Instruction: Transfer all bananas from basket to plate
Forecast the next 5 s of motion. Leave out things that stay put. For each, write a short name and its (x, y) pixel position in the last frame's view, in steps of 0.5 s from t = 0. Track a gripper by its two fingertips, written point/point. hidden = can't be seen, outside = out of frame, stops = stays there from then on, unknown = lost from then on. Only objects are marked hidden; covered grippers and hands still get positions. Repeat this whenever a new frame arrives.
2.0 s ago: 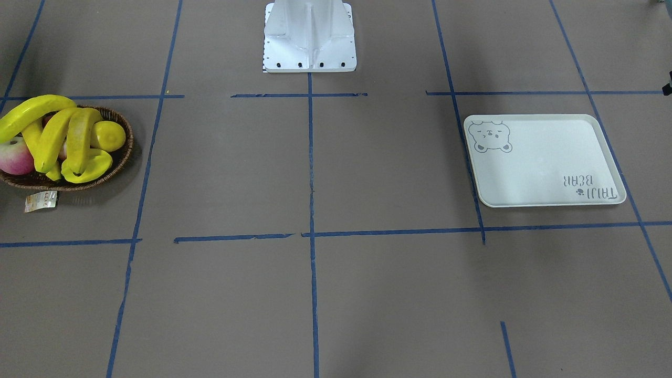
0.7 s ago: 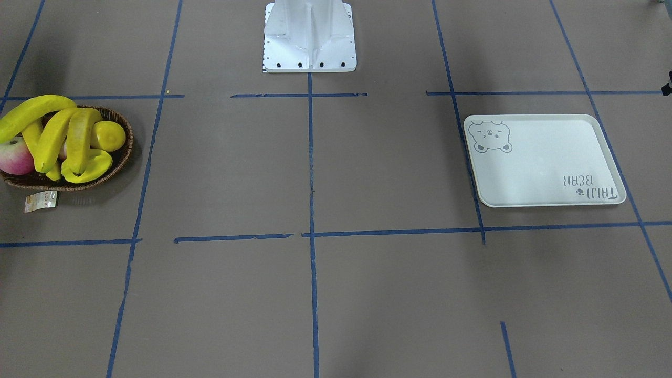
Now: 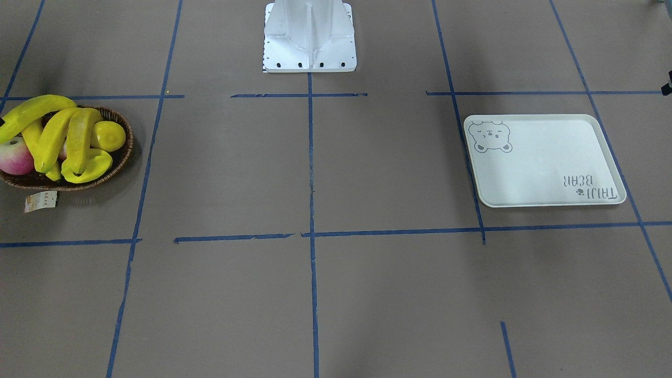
bright yellow banana: (30, 111) (30, 111) (30, 110) (32, 106) (37, 92) (43, 78) (60, 79) (105, 91) (198, 98) (269, 102) (295, 101)
robot's left gripper: outside/(666, 94) outside/(666, 94) outside/(665, 94) outside/(666, 94) outside/(665, 94) outside/(667, 99) outside/(670, 114) (660, 145)/(618, 129) (579, 154)/(542, 135) (486, 143)/(455, 118) (401, 118)/(375, 86)
robot's right gripper: (2, 126)/outside (25, 130)/outside (30, 129)/(2, 122) (29, 128)/(13, 125) (36, 113)/(21, 111) (44, 93)/(30, 95) (67, 108)/(53, 111) (127, 120)/(114, 122) (211, 121)/(198, 123) (273, 123)/(260, 126) (303, 125)/(289, 128)

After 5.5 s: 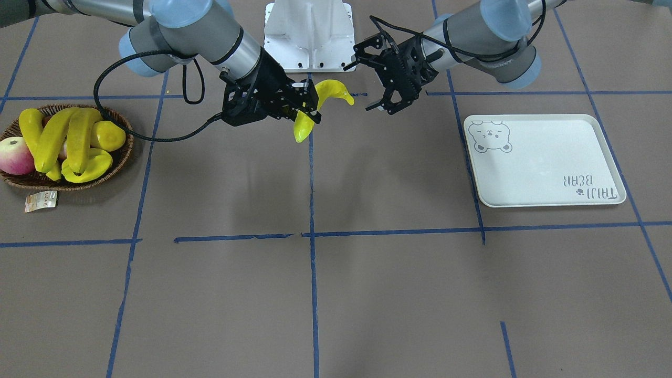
bright yellow banana: (319, 100) (325, 95) (328, 93) (329, 92) (330, 92) (331, 99) (367, 121) (419, 148) (474, 171) (542, 169) (610, 167)
robot's left gripper: (368, 106)/(347, 70) (352, 100)/(335, 66) (343, 94)/(329, 63) (338, 89)/(329, 72) (338, 89)/(331, 73) (338, 88)/(331, 74) (348, 98)/(340, 85) (397, 133)/(386, 123) (462, 155)/(449, 149) (555, 161)/(540, 159) (614, 151)/(598, 152)
robot's right gripper: (320, 121)/(306, 125) (329, 115)/(315, 118) (332, 111)/(318, 115) (332, 111)/(318, 114) (334, 110)/(316, 114) (339, 106)/(306, 114) (335, 109)/(302, 117) (310, 129)/(277, 131) (282, 129)/(245, 127) (255, 122)/(215, 120) (253, 121)/(214, 120)

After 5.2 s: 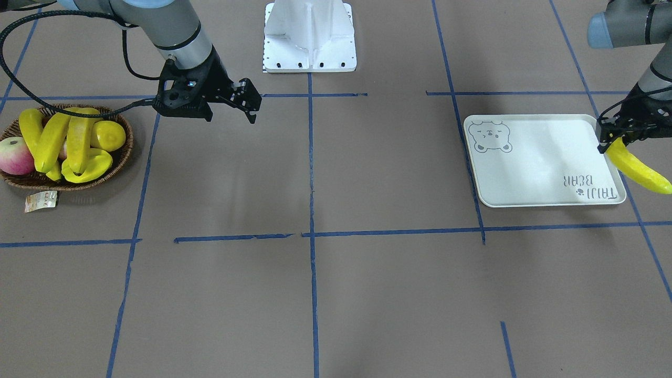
bright yellow banana: (633, 166) (618, 169) (606, 168) (595, 168) (586, 166) stops
robot's left gripper: (617, 152)/(602, 153) (606, 156)/(592, 156) (588, 154)/(574, 153) (587, 153)/(570, 152) (584, 145)/(552, 140) (578, 143)/(546, 136) stops
robot's right gripper: (254, 121)/(214, 119) (254, 121)/(214, 120) (254, 122)/(214, 120) (254, 121)/(214, 120) (232, 112)/(192, 114) (174, 104)/(135, 109) (127, 109)/(86, 117) (107, 123)/(66, 133) (102, 131)/(66, 141) (104, 137)/(73, 145) (97, 140)/(79, 144)

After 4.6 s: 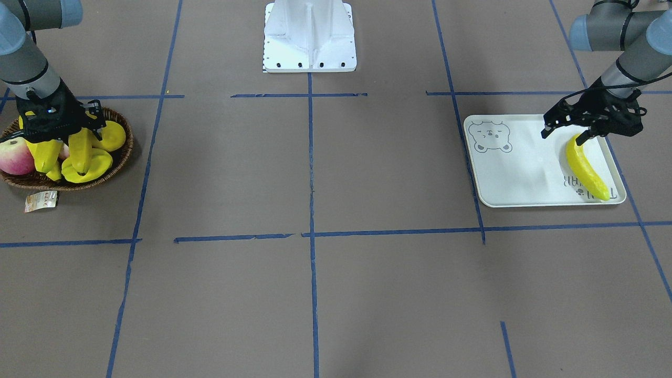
darker yellow banana: (81, 138) (96, 135) (110, 132) (125, 129) (171, 127) (220, 125) (265, 122) (284, 116) (303, 110) (313, 106) (316, 106)
robot's left gripper: (576, 144)/(544, 137) (576, 144)/(544, 137) (575, 145)/(542, 137) (556, 148)/(525, 141) (520, 147)/(490, 138) (422, 132)/(393, 114) (364, 109)/(336, 84) (338, 96)/(312, 68) (334, 97)/(312, 69) (332, 97)/(312, 71) (326, 93)/(314, 77)
robot's right gripper: (103, 137)/(74, 145) (95, 139)/(77, 144) (101, 128)/(83, 134) (137, 132)/(120, 137) (186, 138)/(173, 143) (240, 133)/(227, 139) (284, 127)/(272, 133) (312, 121)/(300, 126) (321, 113)/(309, 119) (324, 110)/(312, 116) (326, 109)/(314, 115)

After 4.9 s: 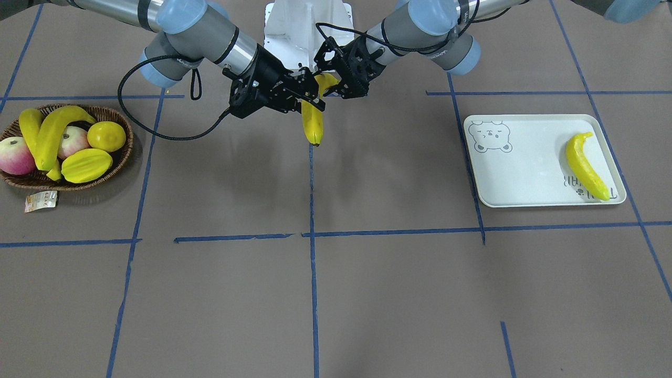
darker yellow banana: (315, 105) (319, 108) (322, 110) (319, 111) (347, 127) (378, 143) (452, 147) (527, 150) (569, 156) (571, 166) (568, 168)
robot's left gripper: (327, 94)/(313, 76) (326, 93)/(314, 78) (325, 92)/(316, 79) (327, 91)/(317, 78) (337, 98)/(326, 86) (377, 122)/(365, 113) (441, 140)/(428, 134) (525, 133)/(510, 131) (558, 139)/(543, 140) (557, 152)/(543, 152) (558, 154)/(545, 152)
robot's right gripper: (326, 109)/(313, 115) (326, 110)/(314, 116) (329, 105)/(303, 118) (327, 109)/(299, 122) (317, 121)/(287, 130) (298, 128)/(266, 131) (281, 123)/(245, 123) (271, 114)/(234, 113) stops

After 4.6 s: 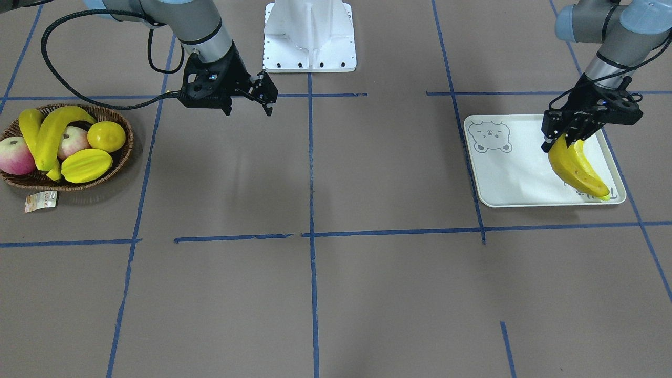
darker yellow banana: (571, 168) (567, 168) (563, 167) (560, 166) stops
robot's left gripper: (558, 152)/(544, 151) (556, 153)/(542, 151) (553, 152)/(540, 149) (555, 144)/(528, 135) (546, 141)/(514, 132) (514, 144)/(481, 136) (491, 146)/(459, 137) stops
robot's right gripper: (270, 114)/(233, 113) (271, 113)/(233, 112) (271, 112)/(234, 112) (269, 110)/(231, 110) (236, 105)/(198, 108) (163, 86)/(122, 92) (113, 79)/(72, 87) (93, 104)/(54, 110) (82, 111)/(44, 115) (81, 116)/(43, 118) (83, 119)/(53, 120)

